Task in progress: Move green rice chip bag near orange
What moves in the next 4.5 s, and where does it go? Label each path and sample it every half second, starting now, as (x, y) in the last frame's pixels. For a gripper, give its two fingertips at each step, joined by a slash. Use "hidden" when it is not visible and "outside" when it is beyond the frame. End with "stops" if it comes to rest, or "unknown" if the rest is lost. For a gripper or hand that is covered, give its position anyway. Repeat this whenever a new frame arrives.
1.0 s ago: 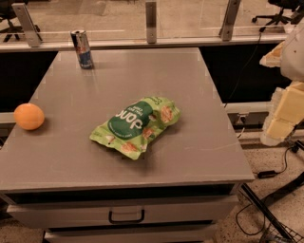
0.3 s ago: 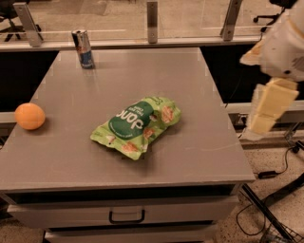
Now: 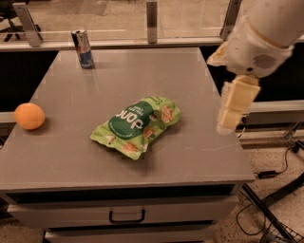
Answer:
green rice chip bag: (136, 126) (136, 126) (136, 126) (134, 123) (133, 120) (116, 120) (96, 122) (79, 125) (68, 127) (69, 126)
robot gripper with cream fingers: (224, 130)/(209, 62) (184, 129)/(164, 71) (161, 132)/(139, 79) (152, 129)/(133, 89) (144, 125)/(128, 99) (126, 122)/(113, 97) (107, 124)/(94, 100) (91, 127)/(76, 103) (79, 129)/(64, 105) (79, 129)/(63, 105)

